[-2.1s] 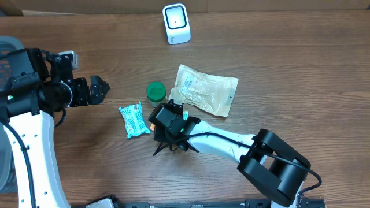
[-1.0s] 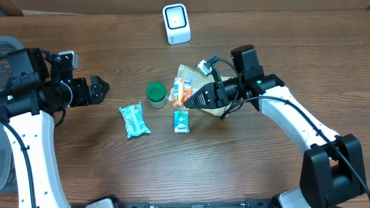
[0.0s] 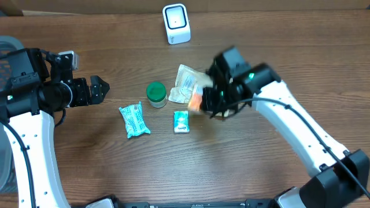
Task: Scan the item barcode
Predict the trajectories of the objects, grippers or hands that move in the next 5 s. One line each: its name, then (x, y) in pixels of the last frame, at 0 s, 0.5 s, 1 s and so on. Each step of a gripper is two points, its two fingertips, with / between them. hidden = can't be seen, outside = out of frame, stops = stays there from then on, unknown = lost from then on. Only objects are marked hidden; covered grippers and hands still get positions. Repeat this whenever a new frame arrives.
orange tissue pack: (196, 99) hidden (186, 6) (179, 15) (197, 37) (232, 68) (268, 98) (283, 110) (284, 111) stops
teal tissue pack: (182, 121) (182, 121) (182, 121) (182, 121) (182, 121) (182, 121) (182, 121) (181, 122) (181, 122) (180, 123) (174, 129)
robot's right gripper: (203, 107)/(203, 107) (192, 6)/(192, 6) (196, 12)/(196, 12) (186, 21)/(186, 21) (191, 22)/(191, 22) (235, 34)/(235, 34) (278, 96)/(278, 96) (265, 94)/(277, 101) (205, 106)/(209, 106) (187, 114)/(187, 114) (169, 136)/(171, 134)

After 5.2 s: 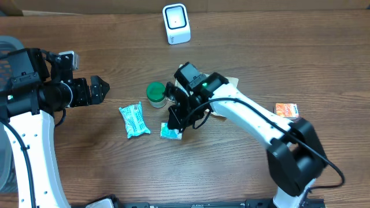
teal tissue pack: (171, 131) (171, 131) (171, 131) (169, 130) (171, 129) hidden hidden (176, 126) (178, 123) (187, 106) (196, 90)
robot's right gripper: (170, 128)/(170, 128) (176, 145)/(176, 145) (180, 140)/(180, 140) (177, 114)/(177, 114) (157, 121)/(157, 121) (158, 126)/(158, 126) (173, 128)/(173, 128) (187, 120)/(195, 119) (183, 127)/(190, 126) (183, 129)/(184, 129) (193, 101)/(193, 101)

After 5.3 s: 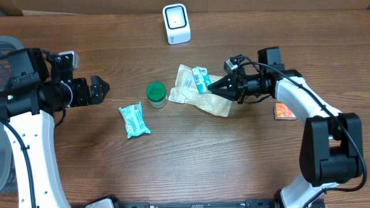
teal tissue pack: (202, 80) (201, 81) (194, 95) hidden (175, 16) (175, 16) (175, 13) (221, 32) (287, 76) (279, 109) (286, 99)
robot's right gripper: (209, 90)/(209, 90) (208, 91)/(208, 91) (205, 98)/(205, 98) (193, 9)/(193, 9) (185, 20)/(185, 20) (184, 21)/(185, 21) (187, 23)/(187, 23) (243, 42)/(243, 42) (294, 99)/(294, 99) (282, 117)/(282, 117) (288, 107)/(288, 107)

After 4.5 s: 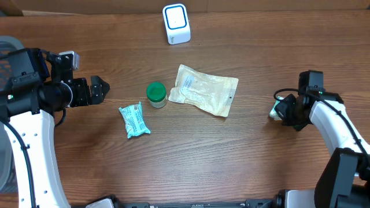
teal tissue pack: (279, 109) (286, 99) stops
beige snack pouch: (205, 91) (205, 91) (205, 91) (205, 91) (205, 91) (205, 91) (214, 84) (223, 83) stops
robot's right gripper: (282, 117)/(282, 117) (288, 107)/(288, 107) (281, 108)/(293, 122) (247, 87)/(266, 91) (201, 102)/(220, 93) (192, 115)/(209, 99) (195, 99)/(212, 85) (213, 96)/(213, 96) (194, 93)/(202, 90) (244, 73)/(261, 82) (231, 77)/(242, 86)

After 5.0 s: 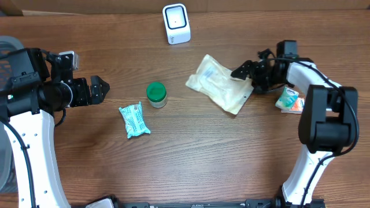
beige snack pouch: (221, 84) (200, 85) (213, 83) (187, 92) (200, 96) (220, 91) (221, 89) (217, 92) (216, 95) stops
robot's right gripper: (231, 77)/(242, 86) (219, 89)/(219, 89) (236, 74)/(236, 74) (212, 97)/(212, 97) (211, 96)/(211, 96) (233, 81)/(233, 81) (231, 89)/(231, 89) (198, 109)/(208, 105) (206, 91)/(219, 88) (232, 73)/(246, 76) (223, 86)/(233, 88)

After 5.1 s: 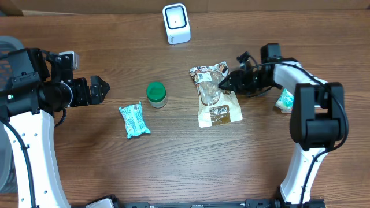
beige snack pouch: (216, 95) (190, 101) (178, 103) (177, 102) (183, 99) (188, 93) (188, 94) (192, 90) hidden (191, 17) (191, 19)
robot's right gripper: (219, 87)/(227, 89) (194, 98)/(199, 98) (179, 100)/(184, 100) (179, 100)/(179, 100) (192, 92)/(192, 92) (196, 86)/(197, 86) (193, 102)/(193, 102) (191, 91)/(191, 91) (201, 20)/(201, 20) (190, 19)/(190, 19) (192, 27)/(192, 27)

